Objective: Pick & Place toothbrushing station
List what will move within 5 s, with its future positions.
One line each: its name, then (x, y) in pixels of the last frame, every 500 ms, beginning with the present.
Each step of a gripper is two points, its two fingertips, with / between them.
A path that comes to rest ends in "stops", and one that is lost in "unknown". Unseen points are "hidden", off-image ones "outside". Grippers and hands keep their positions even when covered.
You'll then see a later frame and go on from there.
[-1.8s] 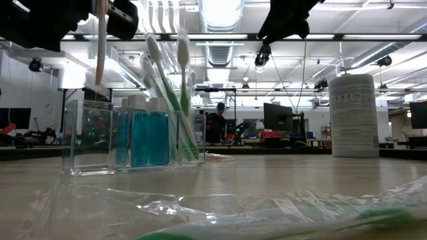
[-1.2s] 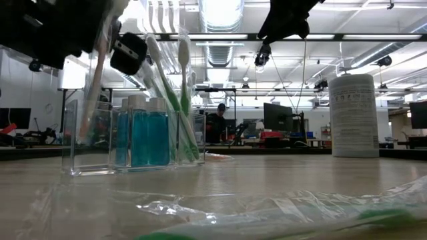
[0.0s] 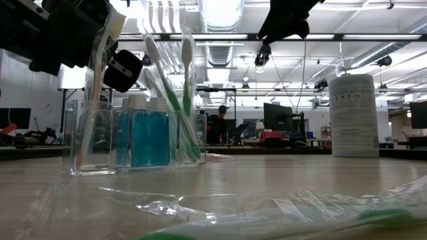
wrapped orange toothbrush with yellow bristles: (96, 91) (103, 92) (119, 98) (124, 100) stops
robot's left gripper: (112, 38)/(105, 33) (115, 42)/(110, 37) (124, 49)/(107, 31) (132, 35)/(105, 10) (141, 45)/(125, 28) (152, 27)/(140, 14) (165, 39)/(156, 27) (177, 59)/(173, 47) (190, 75)/(188, 67) (201, 90)/(199, 83) (171, 114)/(168, 111)

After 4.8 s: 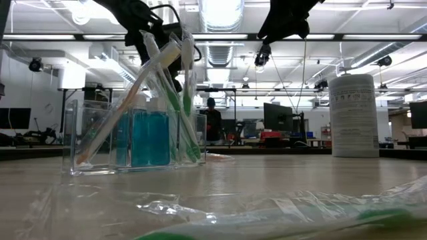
robot's left gripper: (181, 107)/(178, 103) (164, 129)/(161, 125) (153, 145)/(150, 142) (157, 143)/(156, 139) (154, 144)/(153, 141) (150, 149)/(149, 146) (146, 152)/(146, 150) (144, 160)/(143, 158) (145, 159)/(145, 158) (150, 154)/(149, 154) (153, 145)/(153, 145)

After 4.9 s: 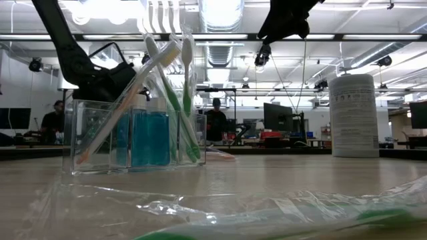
wrapped orange and white toothbrush: (191, 152) (180, 142) (176, 131) (171, 120) (165, 102) (151, 85) (128, 68) (100, 53) (99, 74) (102, 90) (101, 106)
robot's left gripper: (152, 148)/(152, 148) (149, 132)/(149, 132) (150, 109)/(150, 109) (151, 86)/(151, 86) (149, 68)/(149, 68) (136, 45)/(136, 45) (120, 29)/(120, 29) (104, 15)/(104, 15) (112, 27)/(112, 27) (114, 47)/(113, 47) (108, 66)/(105, 64)

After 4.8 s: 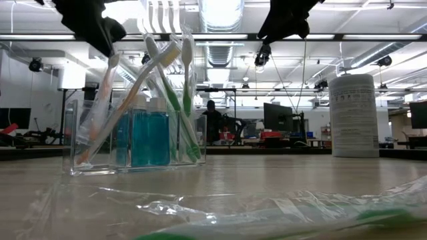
wrapped orange and white toothbrush: (101, 100) (99, 116) stops
robot's left gripper: (112, 54)/(111, 54) (108, 71)/(102, 68) (114, 59)/(109, 56) (120, 40)/(113, 33) outside outside (98, 5)/outside (96, 41)/(84, 32) (98, 56)/(86, 48) (98, 74)/(87, 68) (98, 78)/(87, 73)

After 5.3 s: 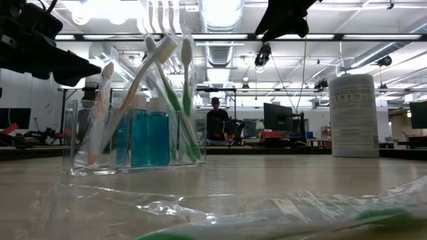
robot's right gripper: (255, 35)/(260, 41) (252, 30)/(257, 37) (268, 45)/(275, 52) (287, 37)/(294, 43) (396, 7)/(382, 24) outside outside outside outside outside outside

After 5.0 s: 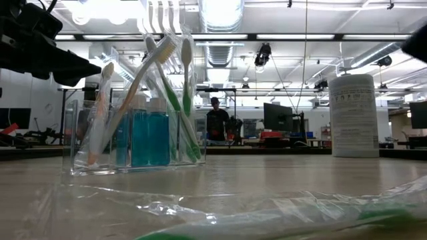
wrapped green and white toothbrush: hidden (384, 9) (283, 12) (244, 22) (219, 38) (197, 56) (189, 76) (192, 98) (196, 106) (200, 105) (202, 104)
robot's right gripper: outside outside outside outside outside outside (176, 26)/(176, 26) (187, 53)/(187, 53) (198, 62)/(198, 62) (214, 67)/(214, 67) (214, 57)/(214, 58)

